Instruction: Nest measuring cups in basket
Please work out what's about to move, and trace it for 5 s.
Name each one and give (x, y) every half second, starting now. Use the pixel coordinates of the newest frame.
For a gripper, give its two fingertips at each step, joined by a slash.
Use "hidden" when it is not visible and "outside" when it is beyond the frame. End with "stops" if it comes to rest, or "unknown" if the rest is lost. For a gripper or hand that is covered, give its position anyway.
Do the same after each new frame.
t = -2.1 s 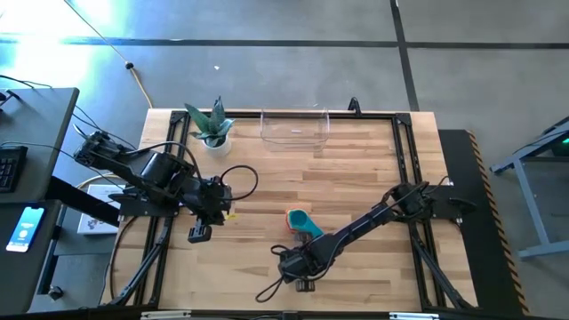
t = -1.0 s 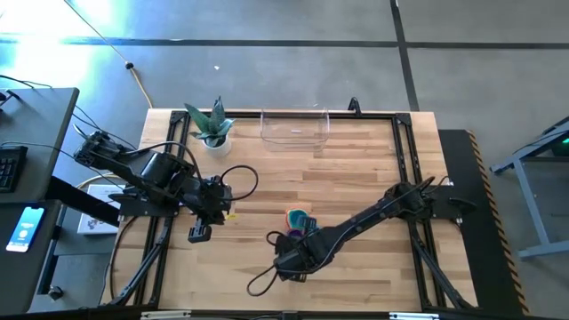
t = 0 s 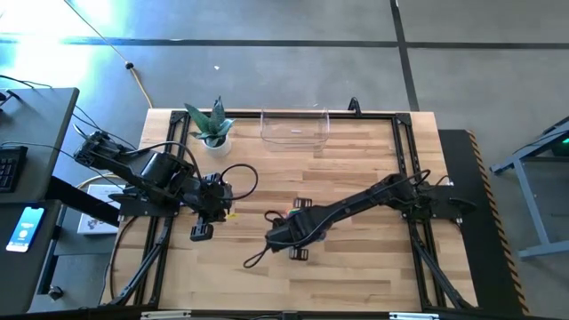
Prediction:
robot's left gripper: (226, 217)/(225, 220) (226, 217)/(225, 220) (226, 217)/(225, 220) (226, 217)/(225, 221) (221, 215)/(220, 219) (225, 198)/(225, 201) (235, 178)/(236, 181) (241, 164)/(241, 167) stops
robot's right gripper: (297, 227)/(297, 227) (297, 226)/(297, 225) (297, 226)/(297, 224) (299, 220)/(300, 218) (305, 194)/(306, 193) (336, 171)/(338, 170) (348, 176)/(350, 175) (341, 184)/(347, 176) (327, 183)/(334, 169) (315, 201)/(322, 188) (308, 215)/(316, 203)

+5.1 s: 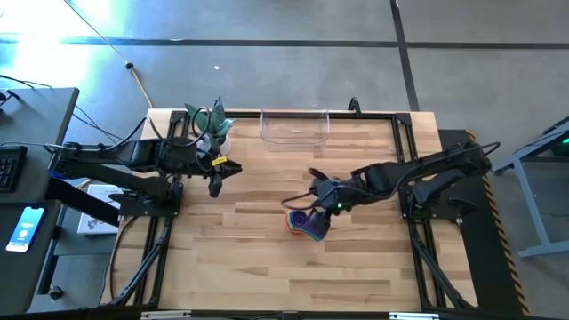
robot's right gripper: (306, 218)/(313, 205) (308, 222)/(314, 209) (310, 225)/(317, 212) (306, 232)/(313, 220) (307, 232)/(313, 220) (306, 235)/(312, 223) (306, 235)/(313, 223) (305, 237)/(312, 225) (306, 236)/(313, 225) stops

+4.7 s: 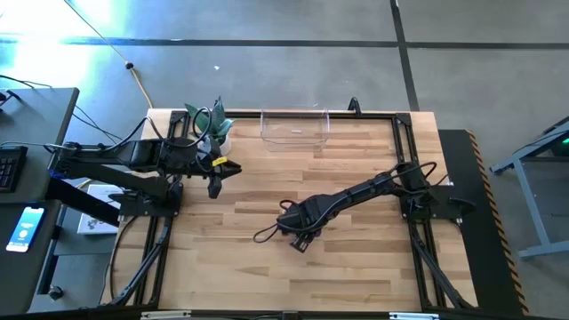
purple measuring cup: hidden hidden hidden hidden hidden hidden (294, 171) (293, 166) (290, 165) (287, 157) (289, 118)
nested teal, green and orange measuring cups: (300, 219) (298, 215) (297, 211) (295, 204) (293, 194) (291, 184) (291, 174) (289, 169) (286, 169) (284, 160) (284, 123)
robot's right gripper: (307, 233)/(311, 226) (307, 232)/(312, 226) (307, 229)/(311, 223) (305, 219)/(310, 213) (301, 209)/(305, 202) (301, 197)/(305, 191) (303, 188)/(306, 183) (302, 184)/(305, 179) (302, 182)/(305, 177) (293, 175)/(296, 169) (296, 135)/(299, 129)

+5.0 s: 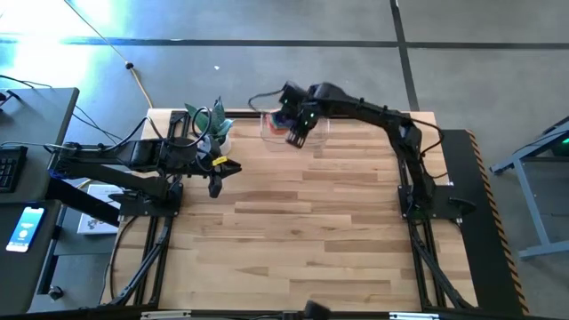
purple measuring cup: (289, 118) (296, 125) (301, 129) stops
nested teal, green and orange measuring cups: (284, 123) (291, 129) (296, 132) stops
robot's left gripper: (241, 165)/(242, 168) (240, 156)/(241, 158) (239, 149)/(240, 152) (240, 151)/(241, 154) (238, 158)/(238, 160) (217, 153)/(217, 156) (216, 163)/(216, 166) (224, 173)/(224, 176) stops
robot's right gripper: (296, 135)/(299, 129) (302, 136)/(303, 131) (308, 140)/(310, 135) (307, 140)/(310, 131) (302, 129)/(307, 119) (272, 139)/(277, 128) (256, 142)/(261, 130) (295, 120)/(299, 105) (371, 122)/(376, 106) (372, 157)/(376, 144) (366, 169)/(369, 159)

